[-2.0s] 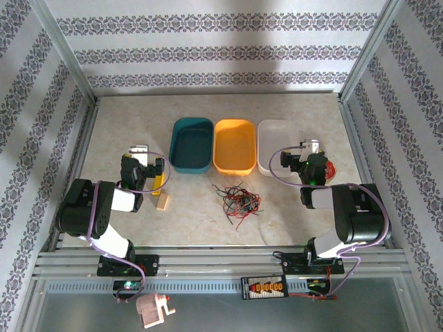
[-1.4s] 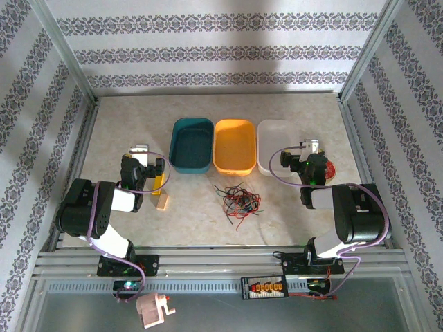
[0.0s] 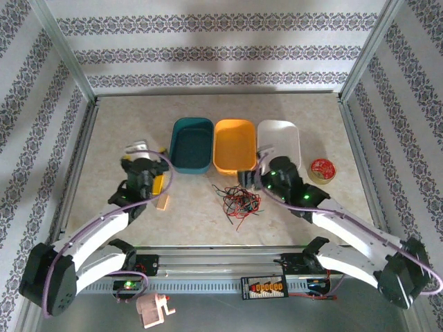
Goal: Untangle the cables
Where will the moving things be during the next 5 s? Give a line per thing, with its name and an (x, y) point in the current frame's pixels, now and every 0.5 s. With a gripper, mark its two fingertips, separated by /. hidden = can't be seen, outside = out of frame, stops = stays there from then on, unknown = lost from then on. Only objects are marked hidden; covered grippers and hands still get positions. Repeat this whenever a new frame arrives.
red cable: (242, 203) (242, 203) (244, 200) (246, 193) (252, 179) (262, 167) (273, 160) (293, 151) (315, 138) hidden (302, 122)
red cable: (242, 207) (242, 207) (244, 206) (246, 203) (249, 199) (249, 195) (248, 190) (247, 186) (246, 186) (244, 187) (239, 190)
red cable: (239, 202) (239, 202) (241, 200) (243, 198) (246, 195) (246, 191) (244, 186) (242, 185) (241, 185) (239, 185) (235, 189)
green cable: (242, 203) (242, 203) (243, 202) (244, 201) (246, 199) (245, 195) (242, 192) (240, 190) (239, 190) (238, 191) (235, 192)
green cable: (237, 205) (237, 205) (238, 205) (239, 204) (240, 202) (239, 199) (238, 196) (235, 194) (235, 194) (233, 194) (229, 195)
black cables: (236, 198) (236, 198) (237, 198) (238, 198) (239, 197) (238, 195) (237, 193) (235, 192) (234, 192) (232, 192) (228, 193)
robot's left gripper: (133, 154)/(159, 149) (174, 174)/(198, 173) (196, 177)/(219, 180) (214, 183)/(234, 192) (219, 187)/(237, 196) (225, 190)/(231, 193) (227, 191)/(228, 191) (224, 192)/(225, 193) (223, 193)/(224, 193) (222, 192)/(223, 193) (218, 191)/(219, 192)
robot's right gripper: (240, 170)/(260, 164) (231, 204)/(241, 199) (236, 198)/(236, 198) (248, 175)/(248, 175) (256, 164)/(256, 164) (279, 139)/(279, 139) (305, 131)/(305, 131) (341, 129)/(341, 129) (370, 113)/(370, 113) (350, 90)/(350, 90) (325, 99)/(325, 99)

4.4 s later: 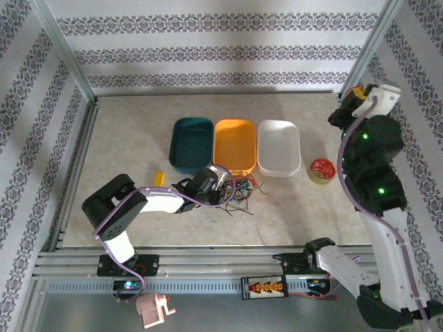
red cable: hidden (302, 122) (285, 146) (279, 155) stops
red cable: (245, 186) (240, 189) (238, 190) (238, 190) (237, 189) (236, 189) (236, 189) (236, 189) (249, 187) (258, 185) (249, 200)
red cable: (240, 185) (236, 188) (234, 189) (233, 189) (233, 189) (233, 189) (233, 189) (233, 189) (240, 187) (245, 187) (238, 197)
green cable: (239, 190) (235, 192) (234, 192) (234, 192) (233, 192) (233, 192) (233, 192) (233, 192) (241, 189) (249, 188) (242, 198)
robot's left gripper: (223, 192)/(223, 193) (219, 192)/(220, 192) (217, 190)/(218, 190) (217, 190)/(218, 190) (216, 189)/(217, 189) (216, 189)/(217, 189) (217, 188)/(218, 189) (217, 188)/(218, 189) (221, 186)/(222, 187) (234, 179)/(235, 179) (224, 197)/(224, 197)
robot's right gripper: (357, 90)/(357, 90) (334, 97)/(334, 97) (302, 126)/(302, 126) (287, 144)/(287, 144) (285, 146)/(291, 150) (281, 144)/(290, 149) (259, 181)/(269, 183) (261, 185)/(261, 185) (285, 161)/(285, 161) (306, 151)/(306, 151) (278, 181)/(288, 184)

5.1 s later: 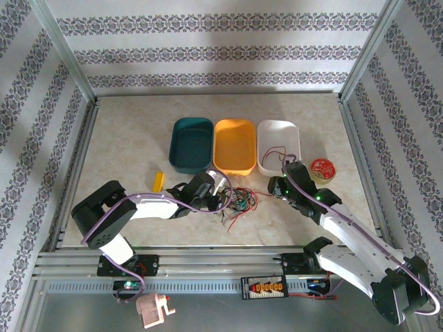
red cable: (246, 204) (243, 204) (243, 204) (244, 204) (244, 203) (245, 200) (257, 185) (278, 168) (284, 154) (291, 140) (294, 131)
red cable: (236, 199) (235, 199) (235, 199) (236, 199) (236, 199) (237, 197) (243, 191) (251, 186) stops
robot's right gripper: (272, 183)/(282, 185) (247, 198)/(252, 198) (247, 197)/(250, 197) (255, 188)/(255, 188) (249, 197)/(253, 197) (249, 199)/(249, 199) (271, 173)/(271, 173) (307, 156)/(307, 156) (361, 148)/(361, 148) (361, 124)/(361, 124) (316, 104)/(316, 104)

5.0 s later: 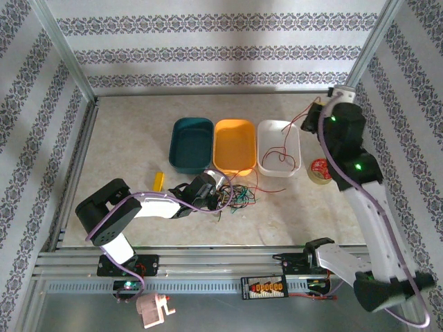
red cable: (294, 131) (287, 145) (281, 156) stops
red cable: (251, 187) (251, 187) (251, 187) (251, 187) (251, 187) (250, 187) (250, 186) (253, 184) (256, 183) (260, 182) (272, 166)
robot's left gripper: (220, 195)/(221, 196) (220, 195)/(221, 196) (220, 195)/(221, 196) (220, 195)/(221, 196) (220, 195)/(220, 196) (220, 195)/(221, 196) (220, 196)/(220, 196) (223, 191)/(224, 192) (234, 183)/(235, 184) (223, 200)/(226, 202) (223, 204)/(224, 204)
robot's right gripper: (317, 104)/(317, 104) (299, 123)/(299, 123) (295, 140)/(295, 140) (287, 155)/(287, 155) (288, 146)/(298, 150) (257, 180)/(266, 181) (253, 181)/(253, 181) (267, 166)/(267, 166) (287, 162)/(287, 162) (277, 159)/(277, 159) (285, 149)/(285, 149)

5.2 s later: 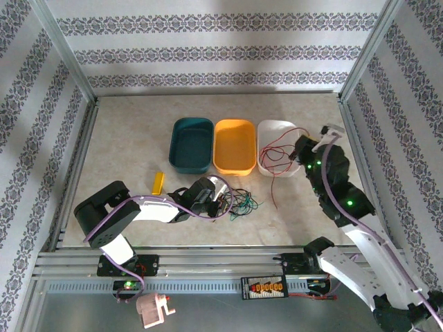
red cable: (278, 158) (281, 147) (283, 136) (281, 139) (278, 147) stops
green cable: (246, 203) (246, 203) (246, 203) (246, 203) (246, 203) (245, 202) (244, 200) (244, 200) (244, 200) (252, 189) (273, 167)
robot's right gripper: (302, 136)/(302, 136) (321, 111)/(321, 111) (308, 102)/(308, 102) (302, 124)/(302, 124) (290, 144)/(290, 144) (283, 145)/(289, 149) (276, 147)/(286, 150) (244, 194)/(249, 194) (240, 198)/(244, 197) (255, 182)/(255, 182) (281, 172)/(281, 172)

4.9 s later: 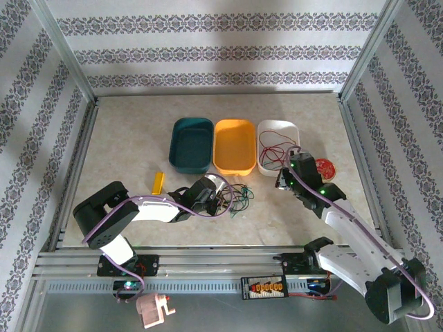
green cable: (279, 171) (248, 154) (232, 154) (229, 159) stops
robot's right gripper: (282, 173)/(282, 173) (255, 158)/(255, 158) (234, 153)/(234, 153) (240, 161)/(247, 162) (245, 191)/(252, 191) (243, 194)/(250, 193) (241, 189)/(249, 189) (237, 185)/(244, 184) (241, 182)/(242, 182) (257, 185)/(258, 185) (251, 192)/(259, 191)

